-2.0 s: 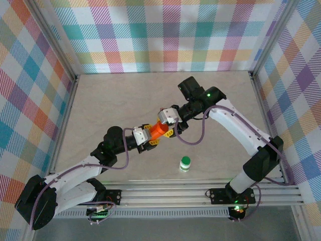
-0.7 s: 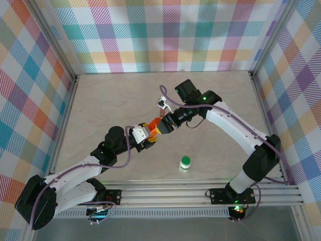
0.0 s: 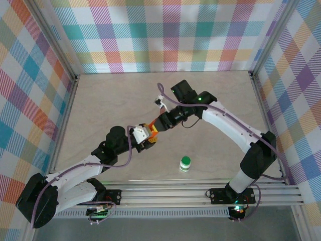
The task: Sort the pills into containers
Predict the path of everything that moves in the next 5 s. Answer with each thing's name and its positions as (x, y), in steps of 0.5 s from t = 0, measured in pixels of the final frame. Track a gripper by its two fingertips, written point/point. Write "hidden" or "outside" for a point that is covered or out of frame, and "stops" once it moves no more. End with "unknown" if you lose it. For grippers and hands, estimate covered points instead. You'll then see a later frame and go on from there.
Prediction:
orange pill bottle: (154, 127) (166, 99) (171, 91) stops
robot's left gripper: (152, 128)/(157, 137) (140, 115)/(154, 131) (106, 115)/(125, 115) (99, 121)/(116, 114) (101, 121)/(118, 115) (106, 121)/(123, 116) (125, 112)/(139, 107) (140, 111)/(150, 106) (144, 109)/(153, 105) (148, 107)/(156, 103) (152, 108)/(159, 105)
robot's right gripper: (154, 129)/(157, 127) (166, 101)/(172, 99) (169, 88)/(175, 86) (168, 94)/(174, 91) (165, 93)/(175, 87) (170, 93)/(181, 89) (178, 109)/(186, 109) (175, 116)/(183, 116) (175, 118)/(181, 118) stops

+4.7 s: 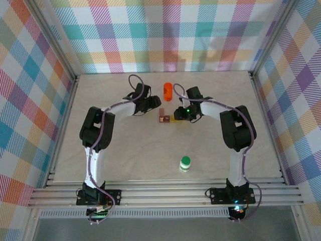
robot's left gripper: (151, 107)/(158, 103) (154, 109)/(160, 107) (157, 110)/(163, 108) (156, 110)/(161, 108) (157, 113)/(162, 112) (159, 115)/(164, 115) (162, 120)/(166, 120) (156, 121)/(160, 121) (157, 122)/(161, 121) (157, 122)/(162, 121) (159, 123)/(162, 122)

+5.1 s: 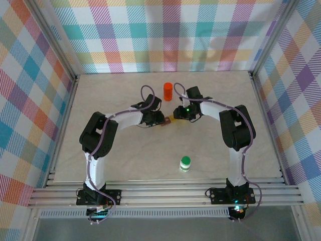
robot's left gripper: (159, 123)/(163, 122) (158, 122)/(162, 121) (152, 108)/(159, 108) (151, 113)/(158, 114) (164, 113)/(170, 119) (163, 116)/(168, 123) (162, 119)/(166, 126) (163, 119)/(166, 125) (163, 121)/(166, 125) (163, 119)/(166, 122) (161, 117)/(165, 120)

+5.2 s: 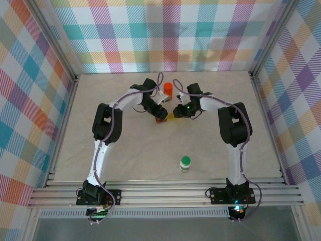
white bottle with green cap: (185, 164) (185, 164) (185, 164) (185, 164) (185, 164) (185, 164) (185, 164) (179, 155) (168, 137) stops
robot's left gripper: (160, 115)/(165, 118) (154, 107)/(160, 109) (151, 105)/(157, 107) (131, 100)/(143, 102) (106, 122)/(123, 119) (111, 126)/(127, 122) (111, 127)/(126, 123) (111, 128)/(126, 124) (109, 128)/(125, 123) (107, 128)/(123, 122) (106, 129)/(122, 122)
robot's right gripper: (175, 116)/(178, 116) (175, 117)/(178, 118) (175, 118)/(179, 118) (175, 108)/(184, 107) (187, 129)/(199, 124) (182, 154)/(195, 149) (180, 162)/(192, 158) (176, 164)/(183, 159) (172, 138)/(171, 130) (173, 138)/(167, 129) (170, 126)/(167, 107)

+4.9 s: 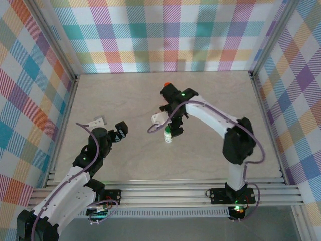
white bottle with green cap: (169, 135) (169, 135) (169, 135) (168, 132) (168, 129) (168, 125) (166, 123) (164, 123) (163, 124) stops
robot's left gripper: (107, 129)/(122, 123) (105, 131)/(121, 124) (103, 133)/(119, 126) (104, 134)/(120, 127) (104, 134)/(120, 127) (112, 133)/(127, 128) (138, 119)/(153, 125) (159, 122)/(164, 137) (164, 125)/(166, 138) stops
robot's right gripper: (171, 133)/(164, 117) (171, 109)/(190, 102) (160, 128)/(179, 129) (163, 131)/(176, 132) (165, 132)/(175, 133) (165, 132)/(170, 131) (167, 110)/(171, 105) (166, 126)/(166, 120) (165, 128)/(165, 122) stops

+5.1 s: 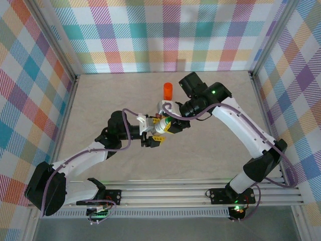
white bottle with green cap: (162, 126) (162, 126) (162, 122) (156, 111) (154, 108) (155, 108) (156, 110) (157, 112) (156, 114) (154, 115) (151, 114)
robot's left gripper: (164, 125)/(165, 138) (164, 127)/(165, 136) (161, 124)/(164, 132) (155, 113)/(160, 120) (153, 111)/(159, 117) (153, 111)/(160, 116) (155, 113)/(161, 119) (155, 114)/(161, 119) (154, 118)/(160, 123) (152, 119)/(158, 125) (148, 120)/(154, 126)
robot's right gripper: (165, 130)/(164, 123) (165, 130)/(163, 123) (163, 126)/(164, 106) (158, 95)/(173, 91) (149, 96)/(163, 98) (143, 96)/(158, 97) (141, 95)/(157, 93) (133, 104)/(148, 101) (132, 109)/(148, 107) (131, 107)/(148, 103) (160, 97)/(178, 95)

